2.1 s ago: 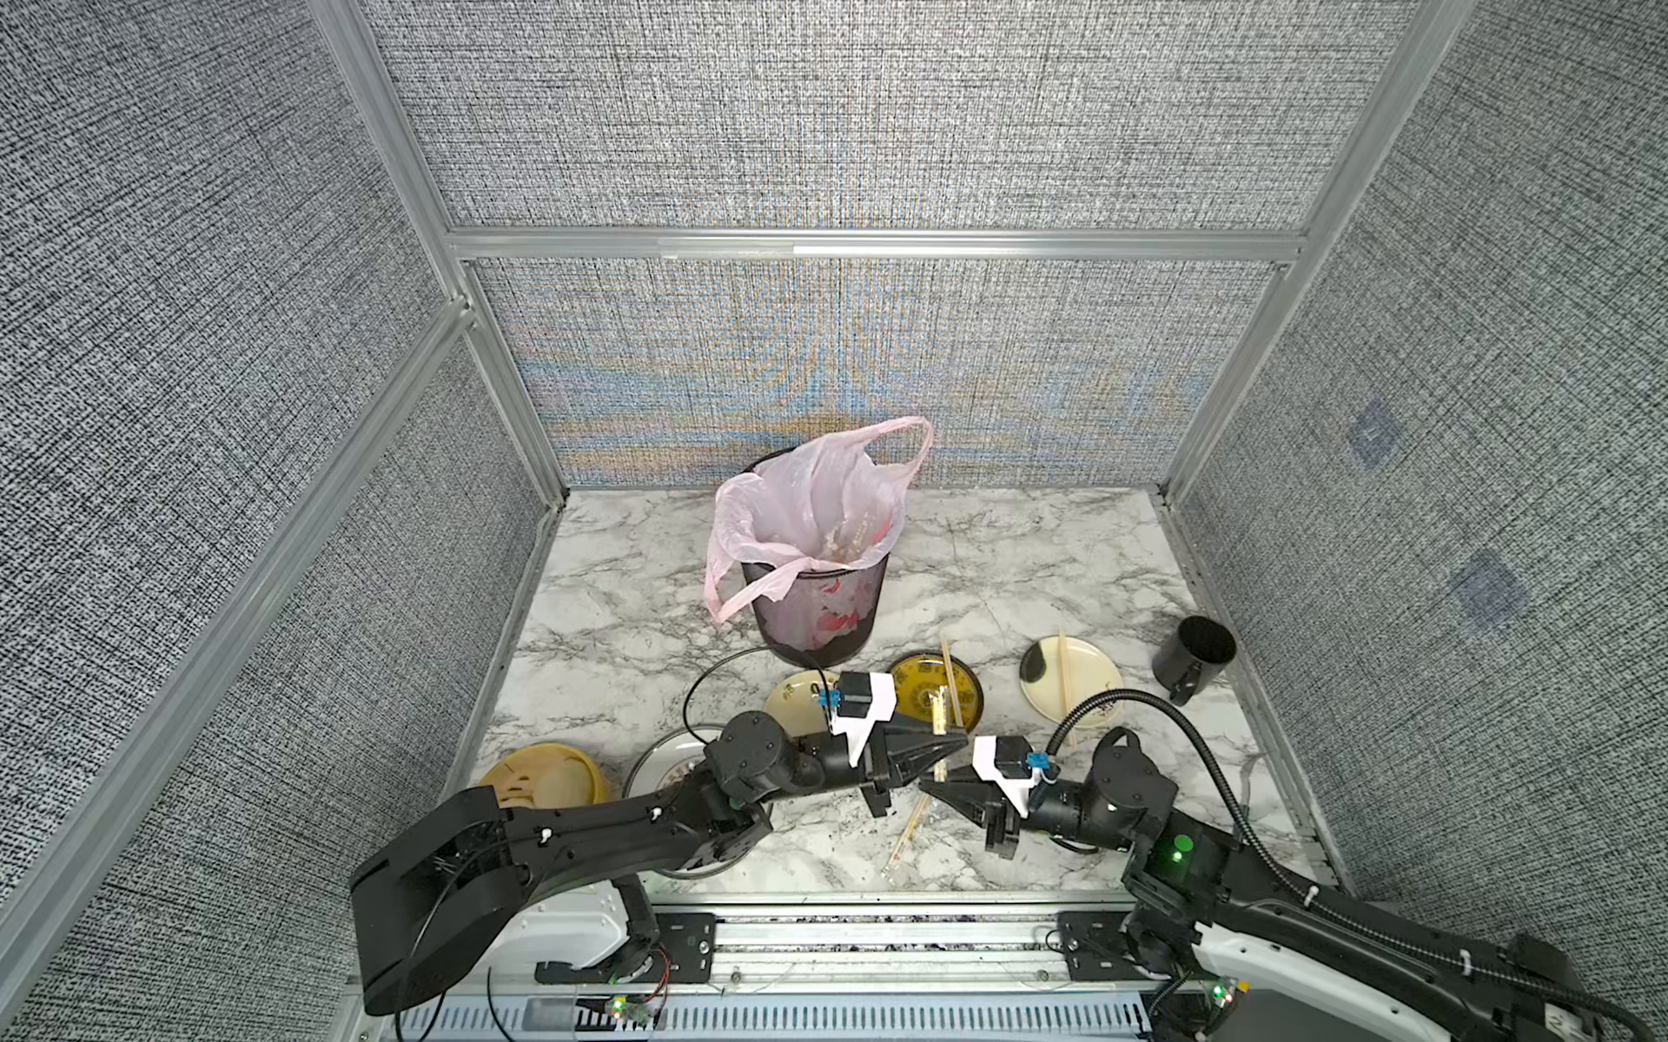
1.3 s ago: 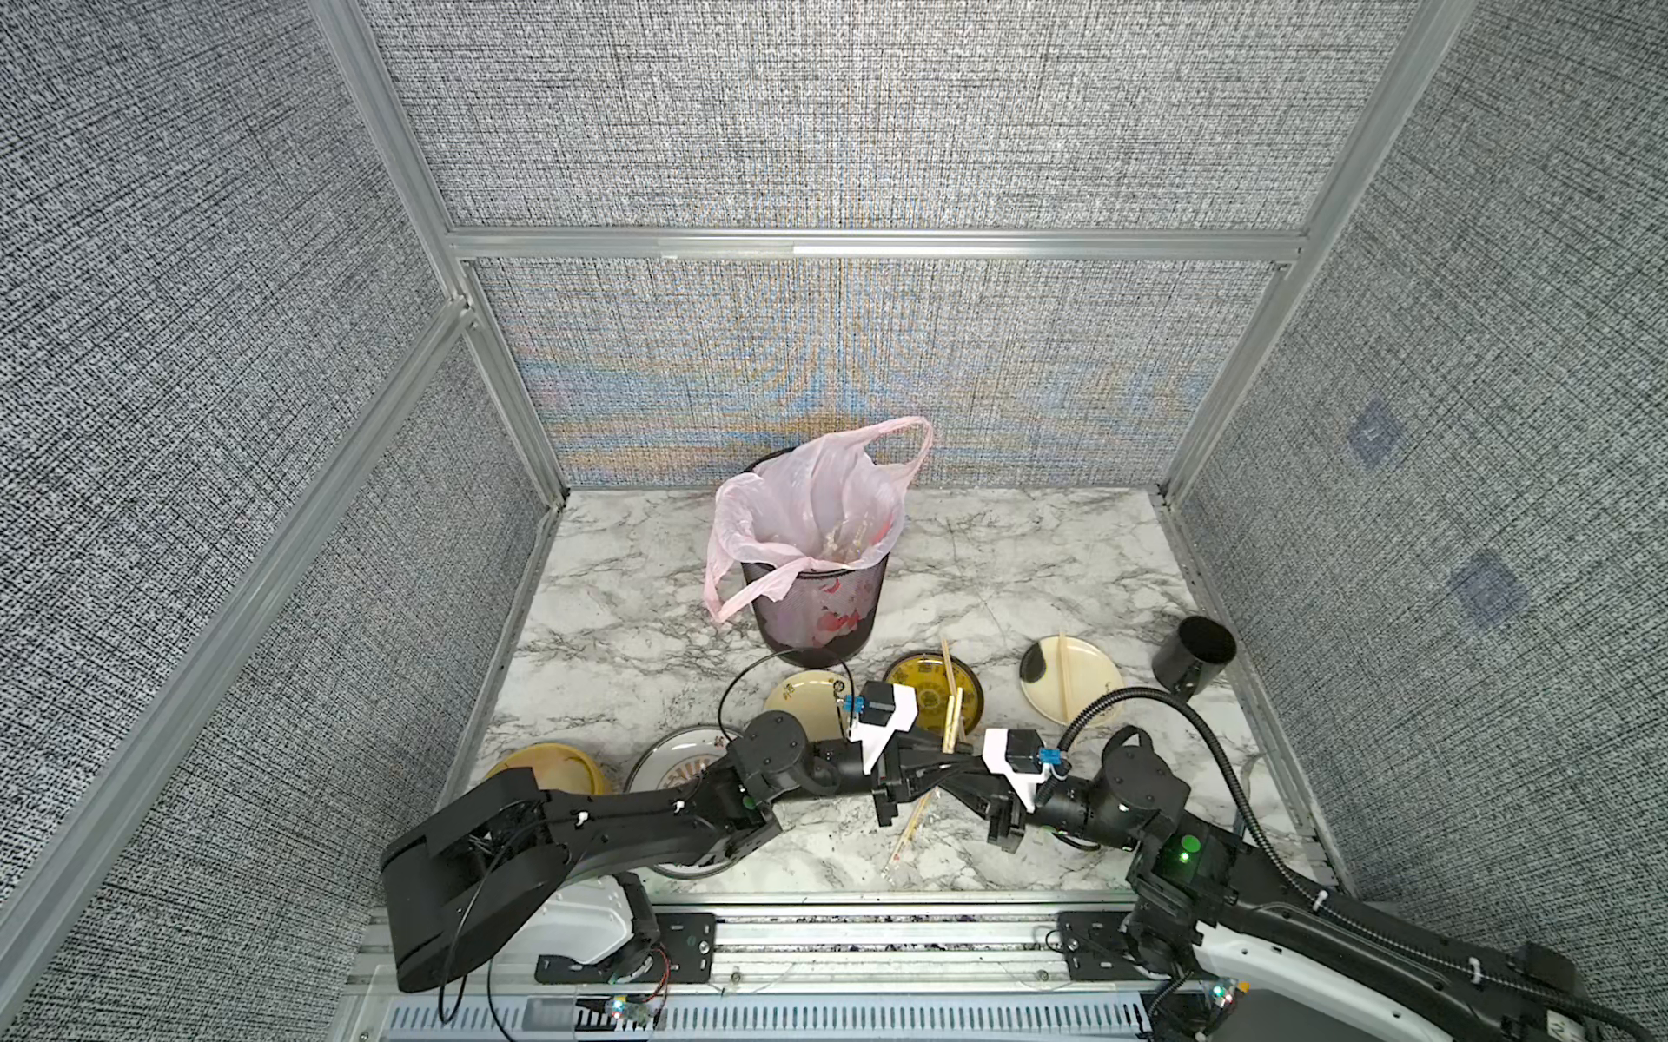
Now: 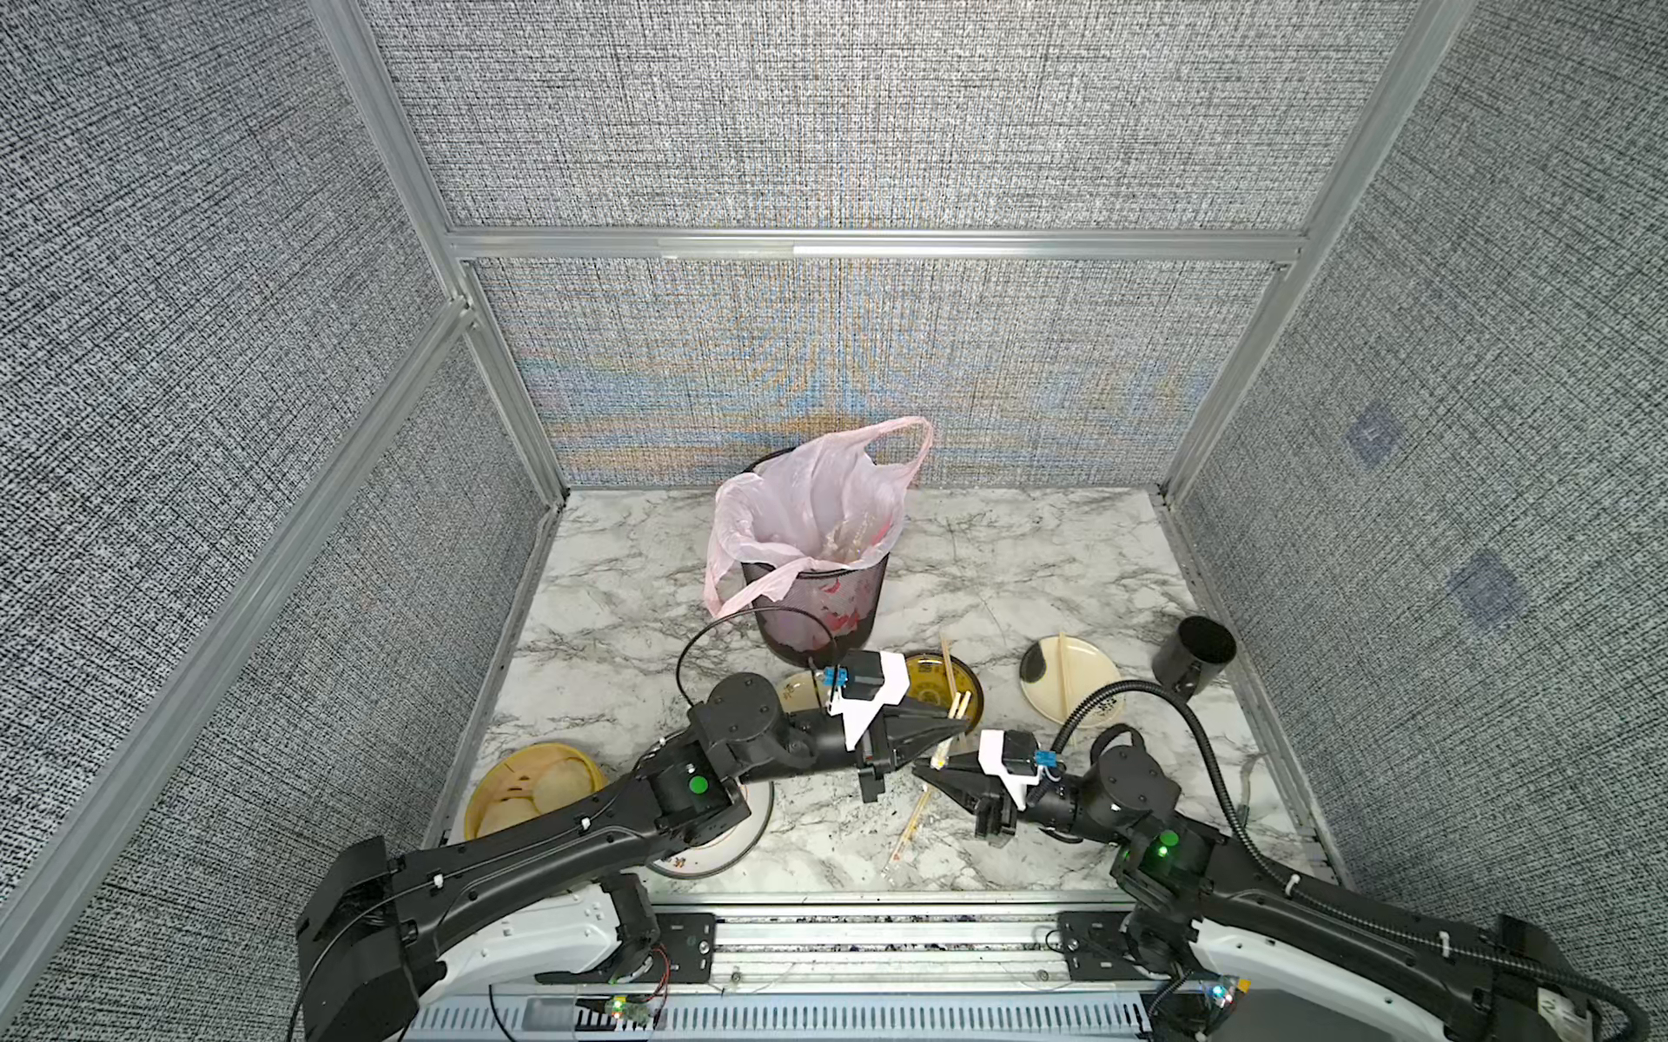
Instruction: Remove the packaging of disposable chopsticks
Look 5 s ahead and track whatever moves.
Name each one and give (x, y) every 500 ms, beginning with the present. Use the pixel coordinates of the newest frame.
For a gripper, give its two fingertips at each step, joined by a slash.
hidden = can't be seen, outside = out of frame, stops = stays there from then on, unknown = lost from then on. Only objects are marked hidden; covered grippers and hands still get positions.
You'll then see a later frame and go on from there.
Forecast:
clear plastic chopstick wrapper: (943, 745) (938, 752) (934, 754) (931, 755) (930, 765) stops
robot's left gripper: (963, 715)/(965, 720) (949, 729)/(950, 734) (950, 744)/(952, 750) (947, 750)/(948, 754) (943, 760)/(944, 764) (942, 762)/(943, 766) (947, 761)/(950, 769) (943, 774)/(944, 776) (942, 779)/(944, 785) (918, 781)/(931, 813) (904, 704)/(926, 740)
robot's right gripper: (912, 770)/(913, 766) (912, 779)/(912, 774) (913, 771)/(914, 767) (912, 780)/(916, 762) (932, 759)/(945, 703) (922, 742)/(923, 735) (926, 743)/(927, 739) (929, 730)/(929, 726) (935, 715)/(936, 711) (944, 699)/(945, 695) (926, 706)/(927, 703)

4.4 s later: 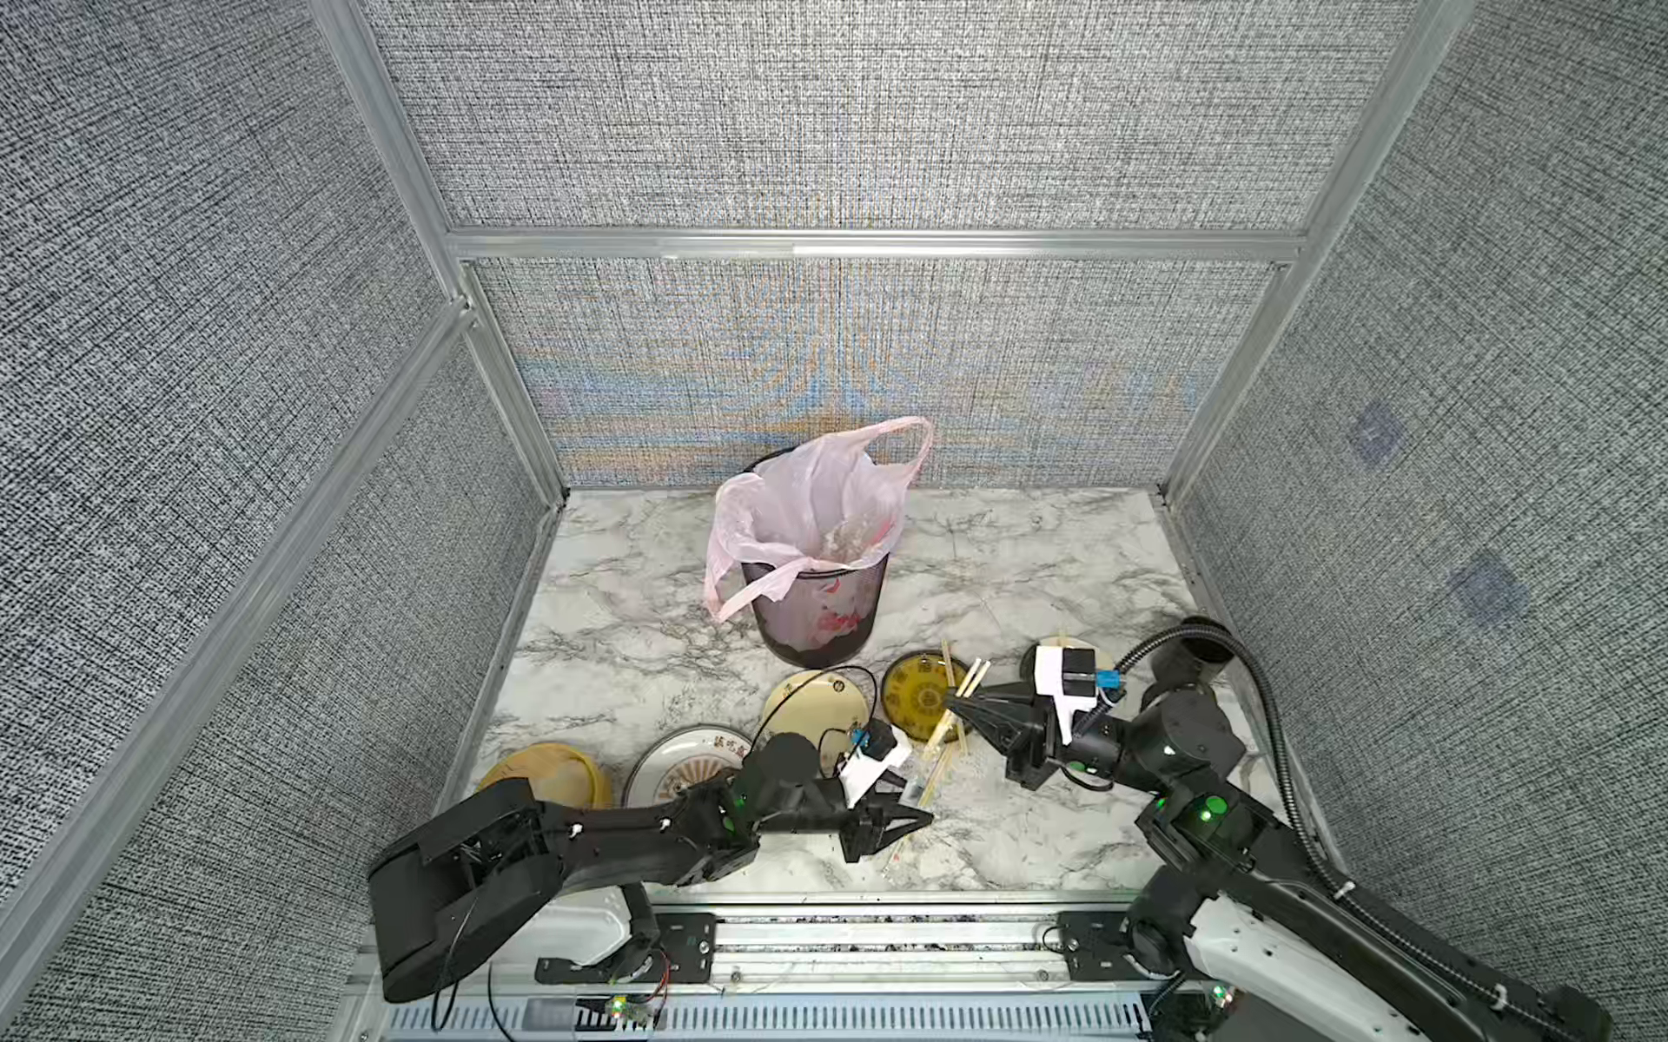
pair of wooden chopsticks: (956, 706) (950, 707) (943, 709) (941, 708) (944, 703) (951, 686) (947, 679) stops
clear plastic chopstick wrapper: (920, 779) (925, 775) (930, 771) (925, 783) (912, 816) (895, 839) (874, 732) (864, 569) (863, 522) (843, 543) (839, 547)
robot's left gripper: (921, 794)/(931, 820) (897, 712)/(920, 753) (946, 717)/(949, 721) (953, 731)/(955, 736) (934, 768)/(935, 771) (929, 774)/(932, 779) (889, 646)/(891, 648) (843, 444)/(845, 445) (800, 429)/(802, 430) (804, 436)/(811, 439) (761, 435)/(807, 447)
robot's right gripper: (945, 697)/(946, 693) (929, 705)/(930, 701) (926, 707)/(926, 703) (925, 711)/(926, 707) (932, 697)/(932, 693) (940, 669)/(941, 665) (933, 662)/(934, 658) stops

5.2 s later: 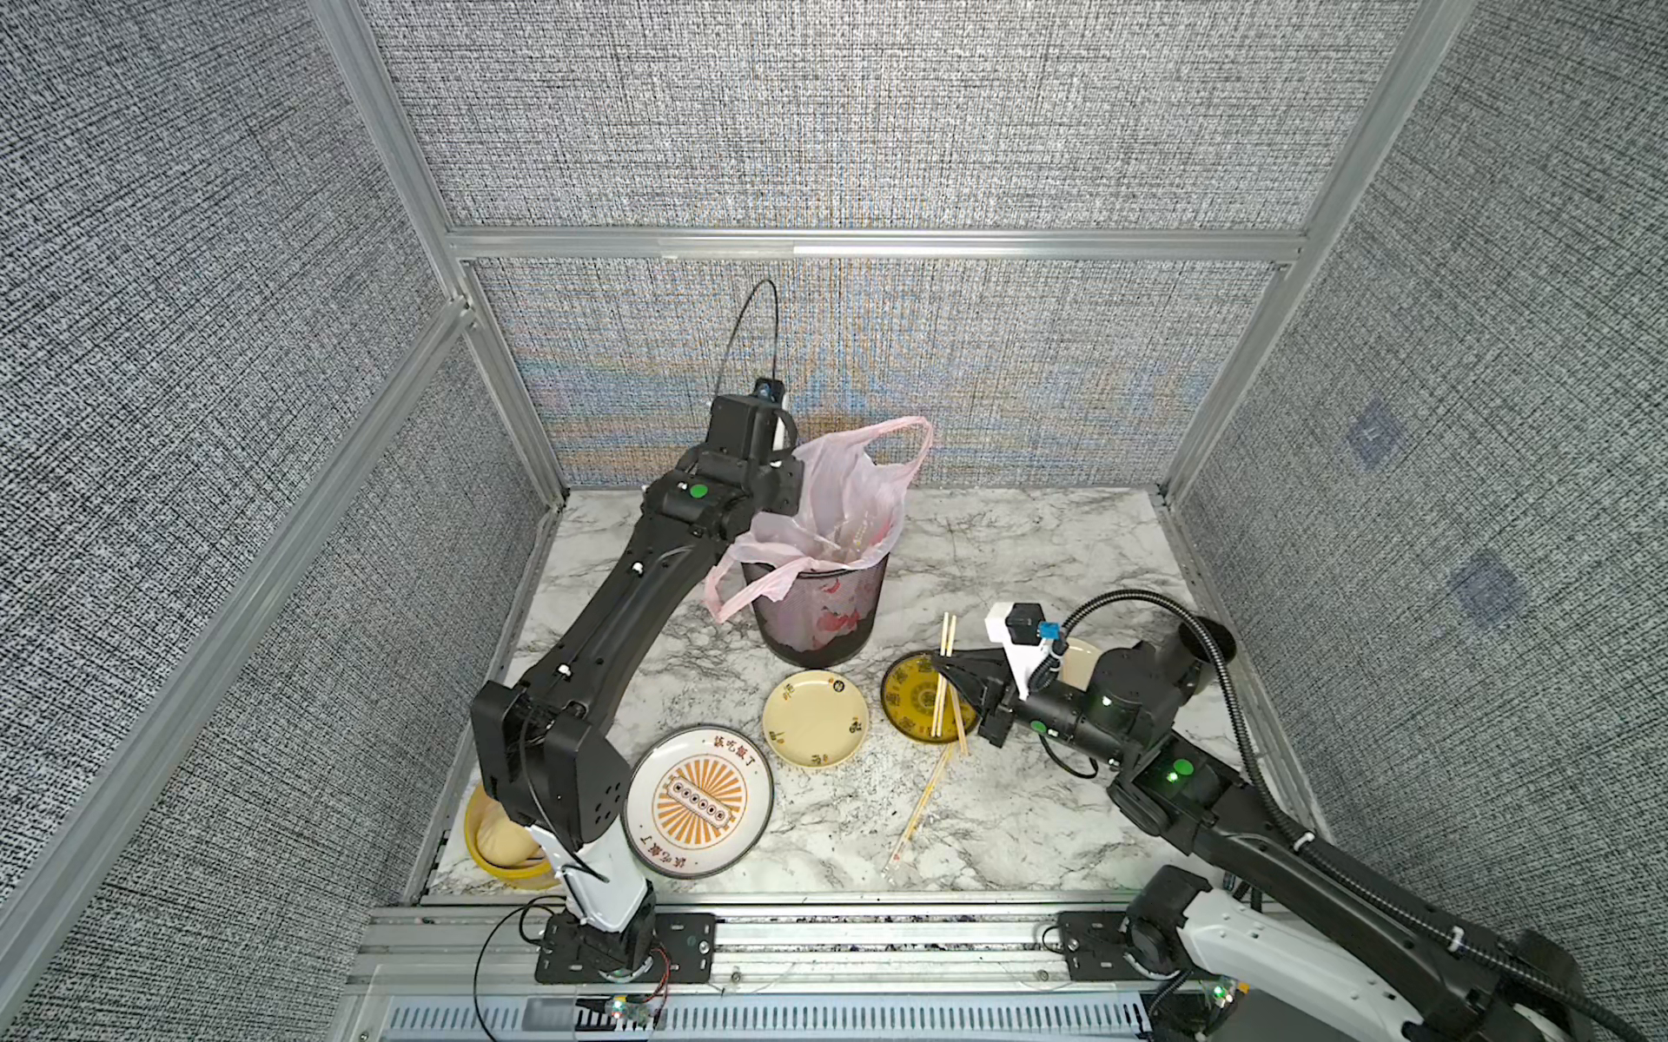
pair of wooden chopsticks: (941, 672) (939, 674) (933, 675) (904, 686) (877, 725) (853, 732) stops
robot's left gripper: (768, 466)/(788, 470) (752, 490)/(817, 502) (736, 485)/(807, 500) (704, 573)/(771, 584) (729, 668)/(775, 676) (767, 694)/(805, 702) (790, 701)/(827, 713) stops
robot's right gripper: (932, 658)/(934, 655) (929, 658)/(931, 656) (927, 657)/(929, 655) (892, 664)/(895, 663) (876, 709)/(878, 709) (848, 705)/(851, 706) stops

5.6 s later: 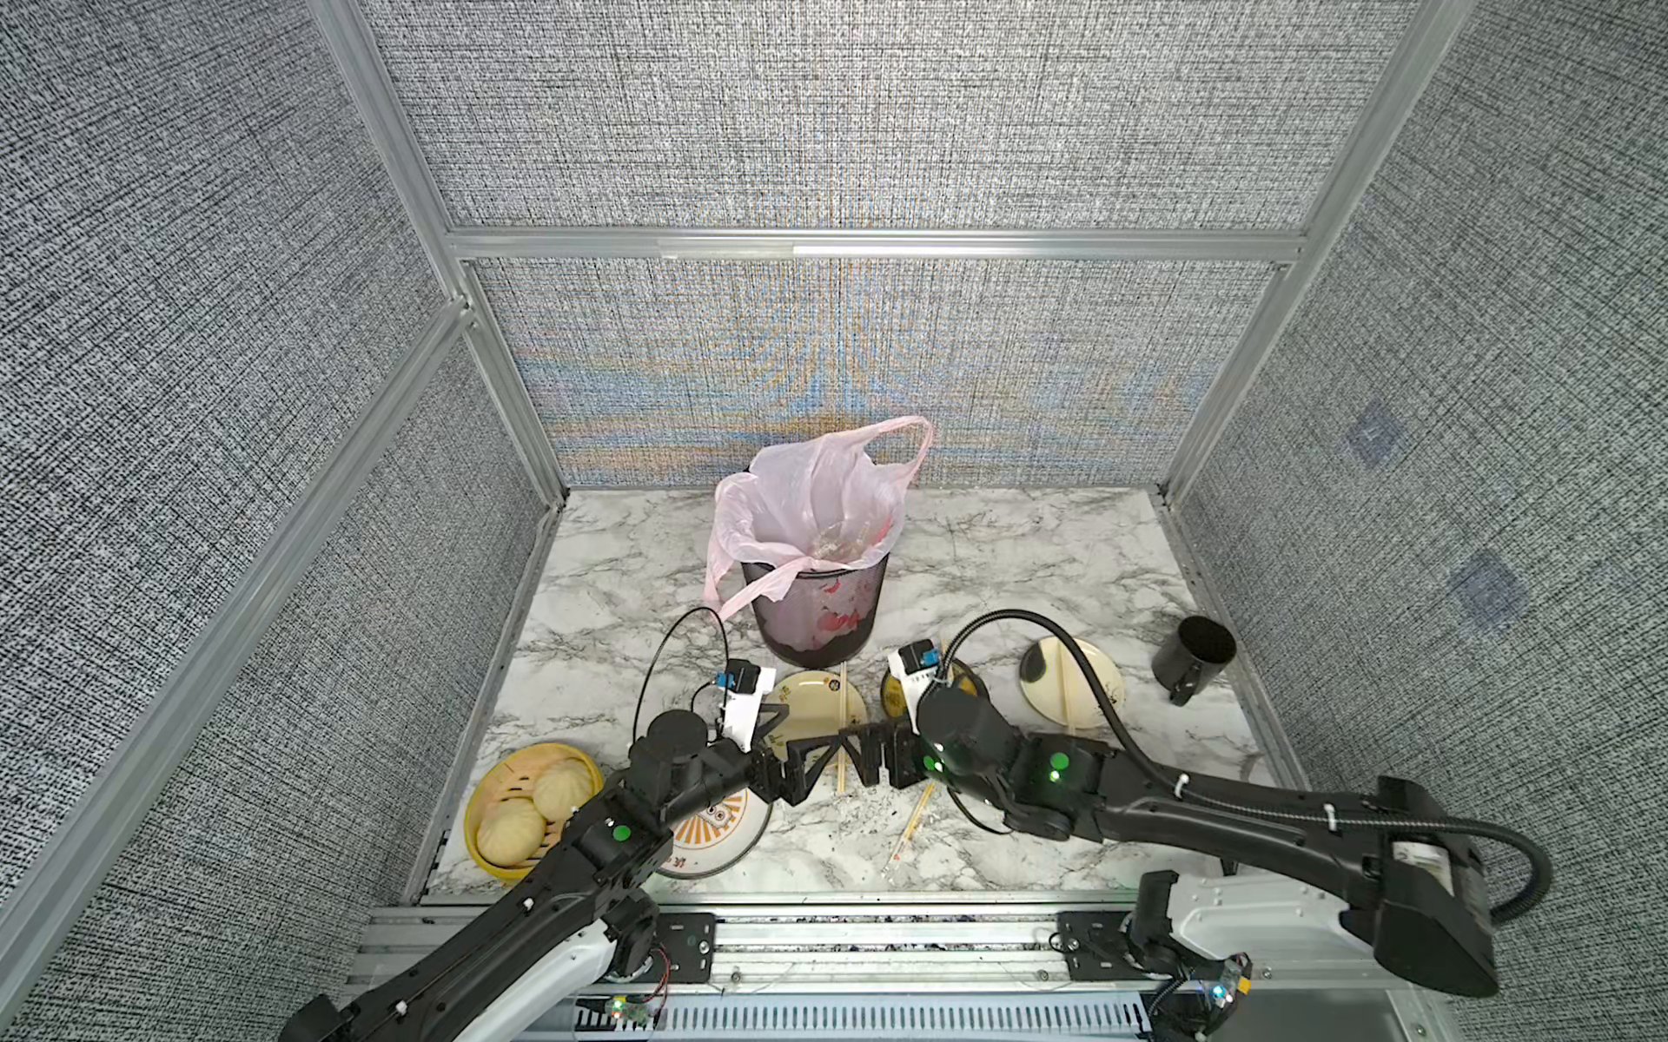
wooden chopsticks in clear wrapper: (920, 805) (921, 805) (930, 807) (960, 803) (990, 796) (1010, 775) (1007, 741) (986, 679) (944, 676) (922, 684) (915, 686)
robot's left gripper: (790, 710)/(838, 740) (808, 753)/(850, 788) (811, 757)/(857, 793) (806, 757)/(853, 792) (804, 755)/(849, 792) (806, 757)/(852, 793) (819, 745)/(864, 782) (864, 698)/(905, 733) (897, 630)/(938, 662) (915, 629)/(928, 641) (927, 640)/(929, 642)
robot's right gripper: (844, 730)/(904, 711) (914, 804)/(975, 776) (901, 813)/(960, 798) (922, 809)/(965, 803) (996, 811)/(1004, 811) (1013, 791)/(1015, 791) (1006, 753)/(1008, 753) (990, 686)/(992, 686) (943, 681)/(944, 680) (930, 700)/(931, 698) (921, 712)/(931, 692)

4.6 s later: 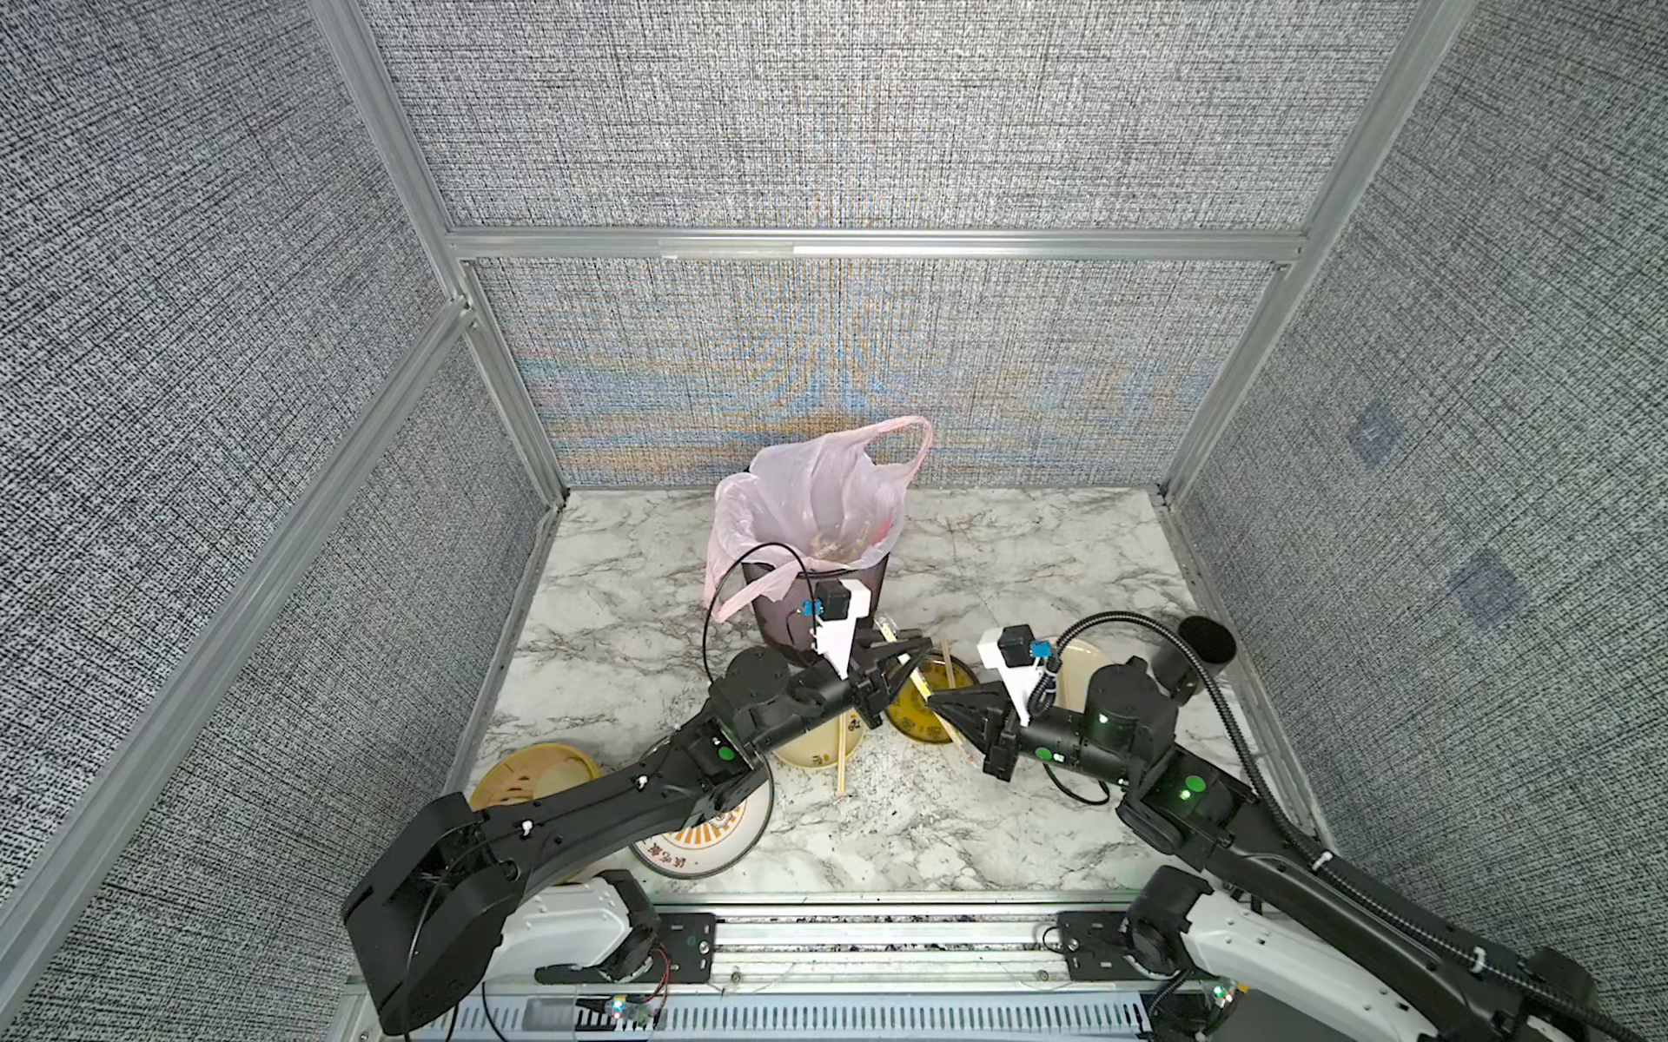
robot's left gripper: (920, 633)/(928, 640) (928, 640)/(930, 642) (924, 664)/(926, 667) (926, 676)/(927, 680) (929, 672)/(930, 675) (935, 680)/(937, 683) (938, 682)/(939, 686) (922, 660)/(936, 705) (925, 650)/(933, 670) (945, 638)/(950, 652) (965, 640)/(966, 642)
robot's right gripper: (928, 701)/(929, 699) (916, 722)/(933, 687) (905, 752)/(920, 703) (900, 748)/(905, 725) (905, 756)/(906, 752) (906, 759)/(910, 742) (908, 756)/(911, 743) (910, 752)/(910, 748) stops

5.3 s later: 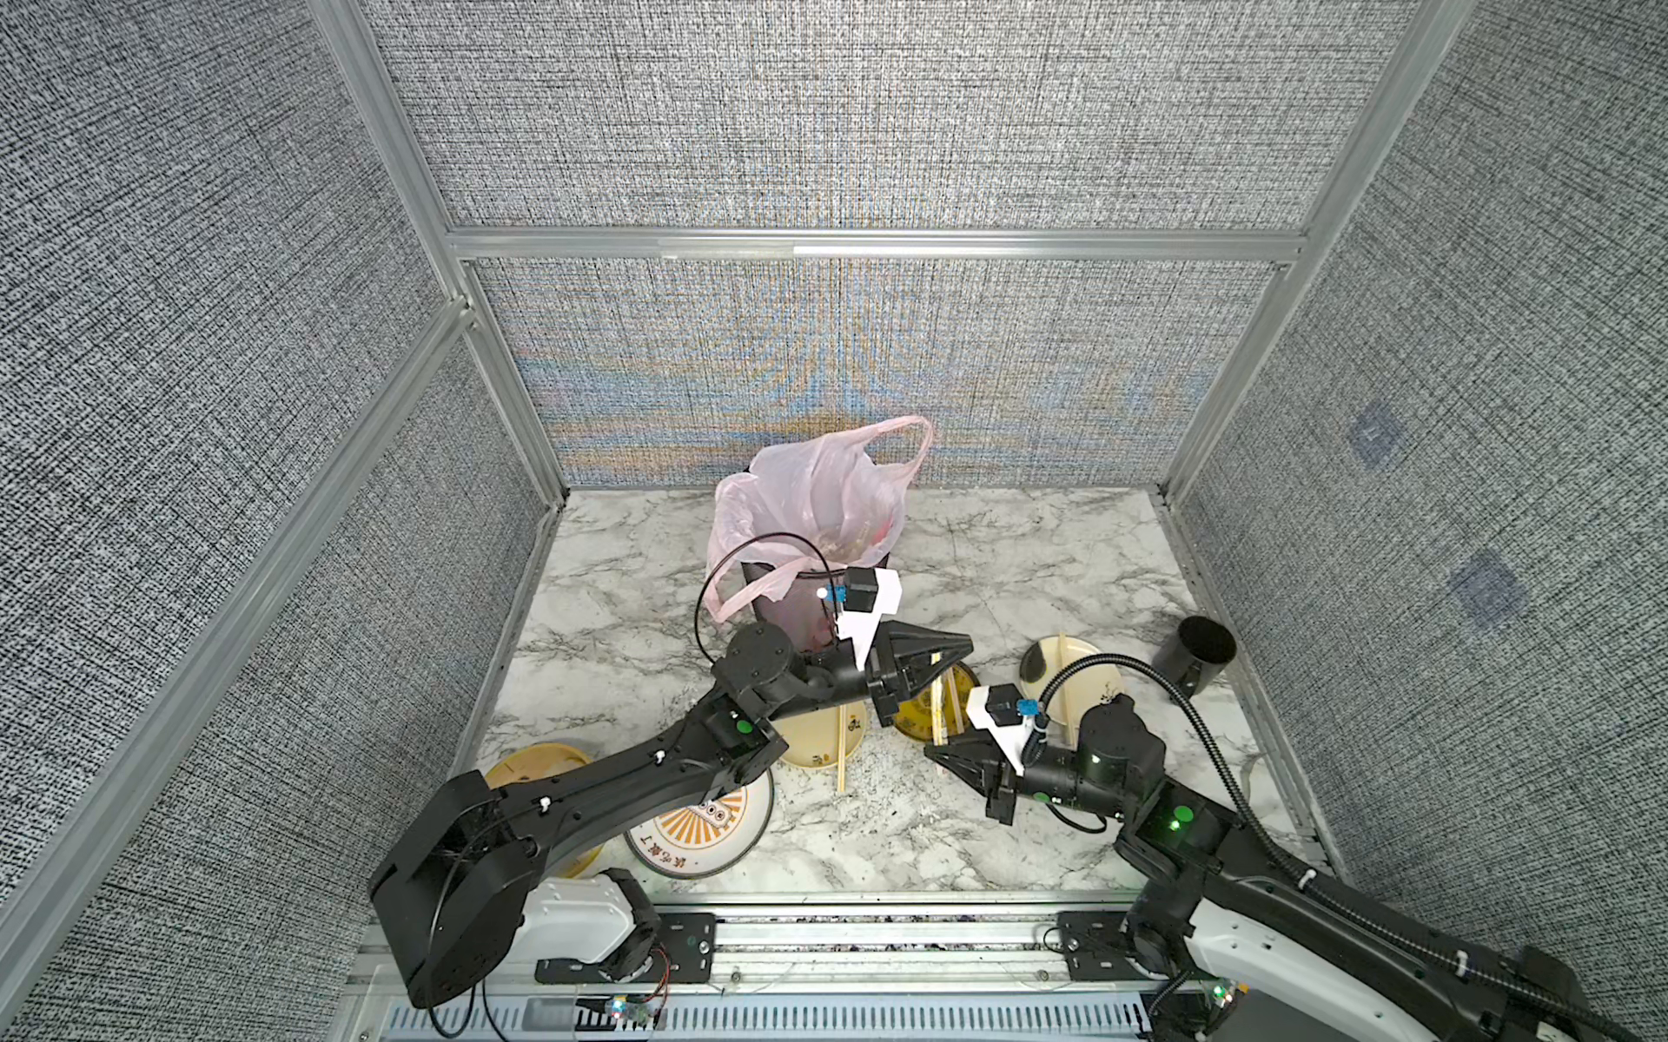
robot's left gripper: (970, 644)/(971, 648) (964, 656)/(965, 659) (960, 658)/(961, 660) (959, 668)/(960, 670) (958, 667)/(959, 670) (961, 670)/(962, 674) (960, 675)/(961, 678) (960, 680)/(961, 683) (967, 708)/(968, 712) (969, 704)/(970, 709) (952, 670)/(962, 714)
robot's right gripper: (924, 750)/(924, 747) (927, 748)/(928, 745) (928, 747)/(929, 744) (922, 737)/(922, 734) (921, 735)/(922, 731) (924, 735)/(926, 732) (925, 738)/(926, 734) (926, 742)/(927, 738) (930, 728)/(931, 724) (927, 723)/(928, 719) (922, 712)/(923, 708)

